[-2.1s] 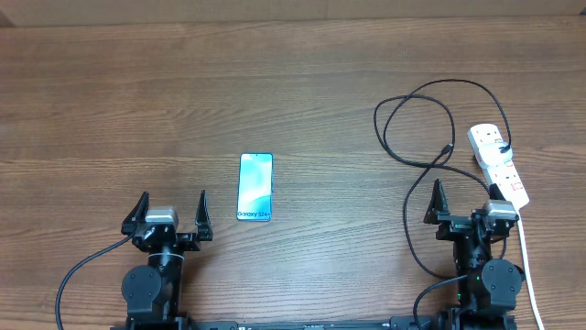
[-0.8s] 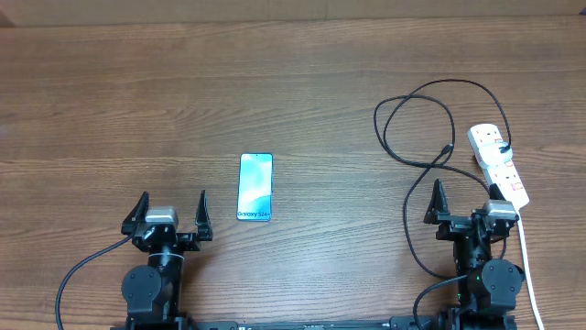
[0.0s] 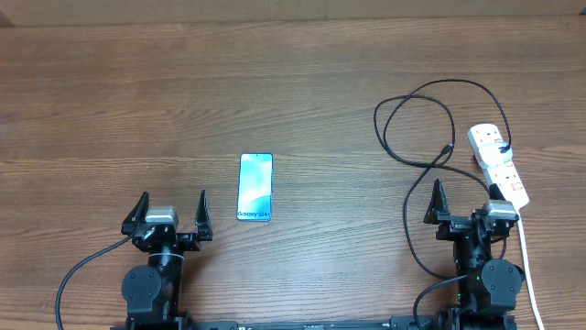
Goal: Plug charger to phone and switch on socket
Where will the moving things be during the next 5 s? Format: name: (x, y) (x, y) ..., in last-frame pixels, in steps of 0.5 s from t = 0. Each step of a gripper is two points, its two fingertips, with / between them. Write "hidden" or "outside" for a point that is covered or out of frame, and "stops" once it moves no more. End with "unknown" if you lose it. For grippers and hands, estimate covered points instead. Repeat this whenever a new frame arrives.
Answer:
robot's left gripper: (148, 194)/(199, 193) (148, 194)/(199, 193) (158, 192)/(207, 195) (168, 180)/(217, 188) (199, 160)/(246, 164) (237, 157)/(283, 165) (223, 174)/(269, 175) (229, 189)/(271, 191) (232, 190)/(273, 192) (232, 187)/(274, 188) (235, 185)/(275, 186)

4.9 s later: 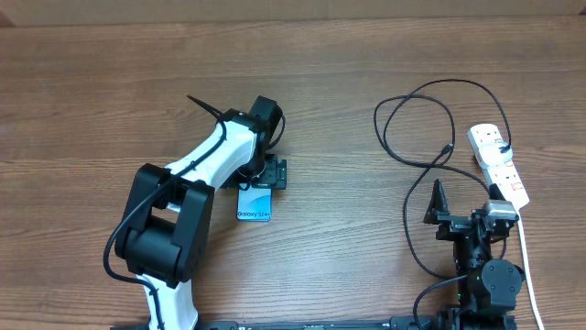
blue-screen smartphone: (255, 187) (255, 187) (257, 189) (259, 190) (260, 190) (256, 192) (252, 194) (253, 185) (253, 179) (259, 173) (261, 173)
robot's left gripper: (234, 185)/(275, 186) (237, 186)/(276, 187) (241, 187)/(274, 187) (244, 187)/(271, 187) (245, 188)/(271, 187) (245, 188)/(271, 184) (238, 195)/(263, 188) (238, 187)/(263, 180) (236, 180)/(263, 172) (247, 177)/(270, 164) (249, 179)/(271, 166)

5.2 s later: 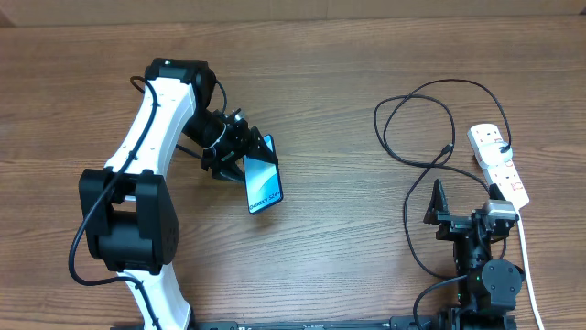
blue-screen smartphone: (261, 174) (267, 171) (268, 169) (265, 163) (261, 157) (261, 156) (262, 154) (266, 148) (269, 142) (274, 137) (283, 138)
robot's left gripper: (250, 179)/(271, 165) (257, 176)/(277, 161) (258, 176)/(277, 160) (252, 167)/(273, 153) (249, 160)/(270, 148) (249, 160)/(270, 147) (249, 157)/(270, 144) (253, 153)/(273, 138) (257, 146)/(275, 128) (261, 142)/(277, 122) (272, 144)/(290, 125)
robot's right gripper: (439, 182)/(490, 185) (439, 182)/(490, 185) (439, 182)/(490, 185) (438, 182)/(489, 185) (395, 202)/(412, 195) (387, 210)/(404, 213) (393, 215)/(421, 231) (340, 194)/(373, 198) (284, 163)/(315, 166) (280, 151)/(304, 155) (283, 146)/(304, 150)

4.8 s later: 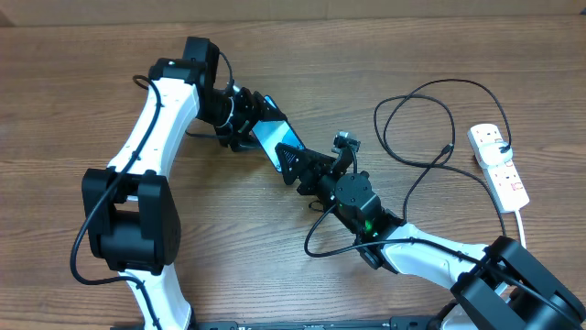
blue-screen smartphone: (277, 137) (292, 140) (305, 141) (303, 143) (302, 144) (300, 145) (295, 147) (291, 148) (278, 162) (268, 172) (271, 178)
robot's left gripper: (265, 142)/(282, 122) (282, 146)/(300, 128) (292, 147)/(311, 130) (290, 149)/(310, 132) (288, 149)/(308, 132) (288, 149)/(308, 133) (283, 152)/(314, 126) (262, 134)/(289, 105) (162, 142)/(200, 112) (129, 182)/(179, 156) (149, 221)/(188, 190)
robot's right gripper: (281, 147)/(303, 150) (286, 146)/(304, 150) (291, 148)/(305, 151) (295, 151)/(304, 153) (298, 152)/(302, 153) (300, 153)/(301, 153) (299, 154)/(300, 154) (296, 156)/(296, 156) (281, 168)/(281, 169) (277, 176)/(277, 176) (278, 182)/(278, 182)

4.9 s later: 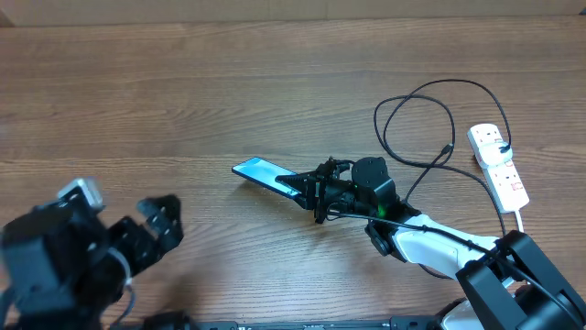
blue-screen smartphone: (270, 178) (273, 179) (272, 176) (263, 170) (257, 174) (251, 180) (250, 180) (246, 181) (244, 180) (243, 183) (242, 188)
robot's left gripper: (124, 233)/(171, 202) (224, 204)/(237, 168) (229, 197)/(237, 157) (227, 196)/(234, 156) (229, 185)/(234, 153) (235, 179)/(239, 157) (236, 175)/(238, 162) (236, 172)/(237, 165) (236, 168)/(236, 168) (220, 170)/(220, 170) (221, 189)/(221, 189)
robot's right gripper: (278, 182)/(278, 182) (278, 183)/(278, 183) (280, 179)/(280, 179) (269, 172)/(269, 172) (264, 177)/(264, 177) (253, 185)/(253, 185) (253, 185)/(253, 185) (250, 186)/(250, 186) (250, 185)/(250, 185) (257, 187)/(263, 220) (299, 168)/(322, 186)

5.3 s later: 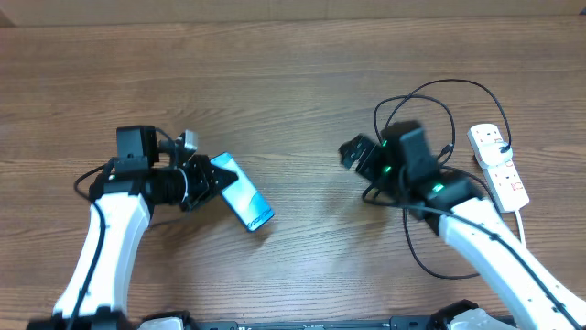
blue-screen smartphone: (241, 192) (260, 180) (260, 180) (260, 180) (260, 180) (261, 180) (255, 151) (249, 123) (253, 125) (251, 124) (244, 122)
black charger cable: (439, 166) (439, 166) (439, 166) (439, 166) (439, 166) (439, 164) (432, 172) (422, 180) (410, 181) (406, 181) (423, 183)
robot's left gripper: (234, 179)/(234, 179) (258, 167)/(258, 167) (259, 166)/(259, 166) (259, 166)/(259, 166) (259, 166)/(259, 166) (259, 166)/(259, 166) (256, 145)/(256, 145) (249, 108)/(249, 108) (255, 110)/(255, 110) (250, 108)/(250, 108) (243, 106)/(243, 106)
robot's right gripper: (344, 151)/(378, 174) (439, 131)/(459, 150) (432, 140)/(447, 153) (432, 143)/(447, 155) (433, 148)/(442, 155) (441, 146)/(441, 146) (404, 131)/(405, 131) (333, 210)/(333, 210) (292, 199)/(292, 199) (276, 192)/(276, 192) (356, 199)/(357, 199)

